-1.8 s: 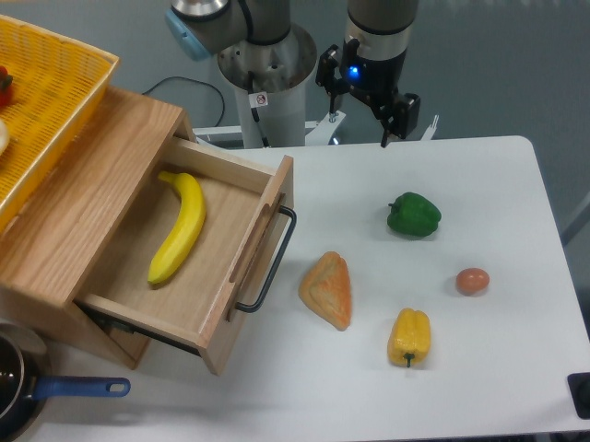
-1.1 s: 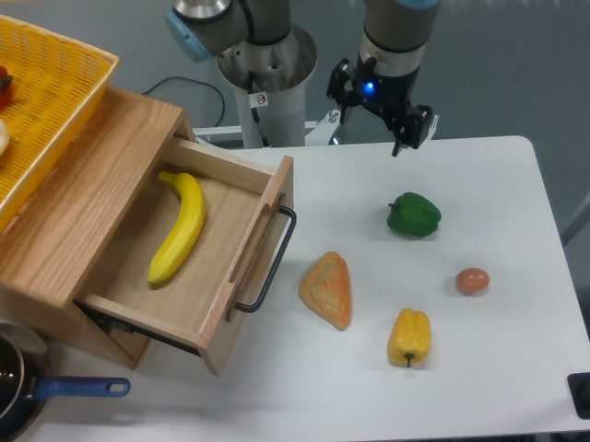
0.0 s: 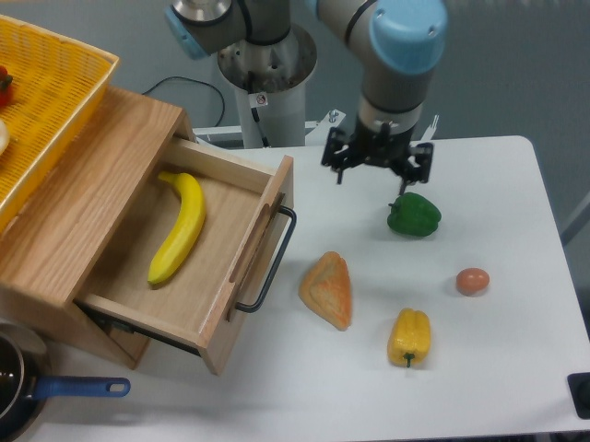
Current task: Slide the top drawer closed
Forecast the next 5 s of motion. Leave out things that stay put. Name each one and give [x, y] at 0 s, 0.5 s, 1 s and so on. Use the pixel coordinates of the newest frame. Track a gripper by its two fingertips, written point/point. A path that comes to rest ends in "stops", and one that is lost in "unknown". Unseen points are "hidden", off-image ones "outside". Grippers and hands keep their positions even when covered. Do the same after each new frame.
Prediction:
wooden drawer with black handle: [187, 249] [187, 249] [187, 249] [187, 249] [187, 249] [185, 248] [176, 245] [165, 241] [154, 237] [150, 236] [148, 235]
yellow banana: [183, 227] [183, 227] [183, 227] [183, 227] [183, 227] [182, 227] [174, 224] [163, 221] [153, 217] [150, 216] [148, 216]
gripper: [399, 189]/[342, 180] [373, 206]/[317, 196] [389, 229]/[330, 225] [378, 240]/[320, 236] [364, 243]/[306, 239] [358, 245]/[300, 239] [348, 247]/[290, 240] [336, 248]/[278, 242] [321, 248]/[265, 241] [321, 243]/[264, 236] [319, 241]/[262, 234]

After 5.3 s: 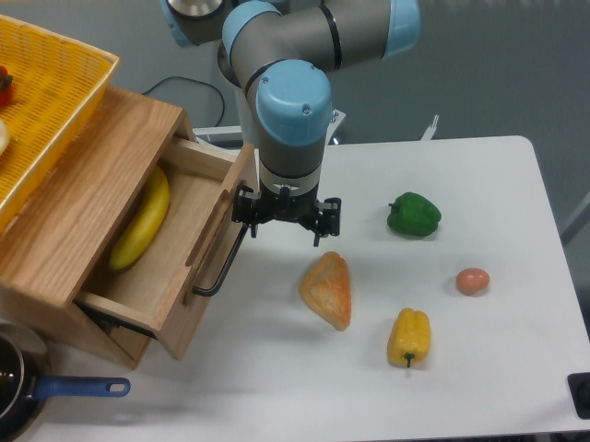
wooden drawer with black handle: [146, 234] [140, 232] [133, 230] [122, 226] [111, 222] [100, 219] [91, 215] [87, 214] stops
yellow banana: [146, 215] [141, 213] [134, 210] [124, 207] [119, 204] hidden hidden hidden hidden hidden hidden
gripper: [316, 240]/[259, 232] [308, 235]/[251, 226] [302, 235]/[245, 227] [289, 234]/[232, 225] [277, 227]/[220, 217] [266, 226]/[208, 216] [258, 226]/[200, 215] [251, 220]/[194, 209] [242, 218]/[185, 206] [236, 217]/[179, 205] [229, 217]/[172, 204]

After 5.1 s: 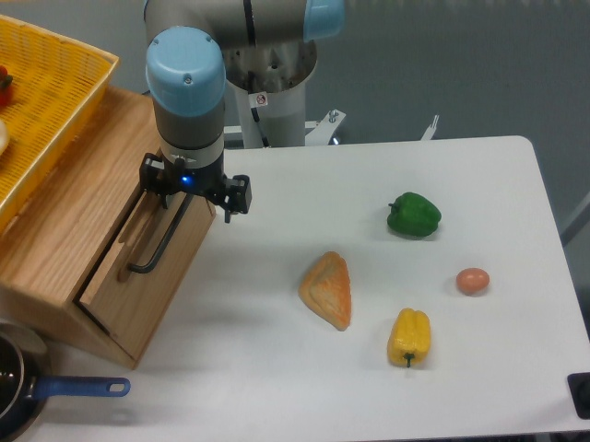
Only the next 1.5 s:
gripper: [228, 217]/[171, 204] [248, 215]/[191, 204] [322, 209]/[266, 193] [418, 185]/[368, 158]

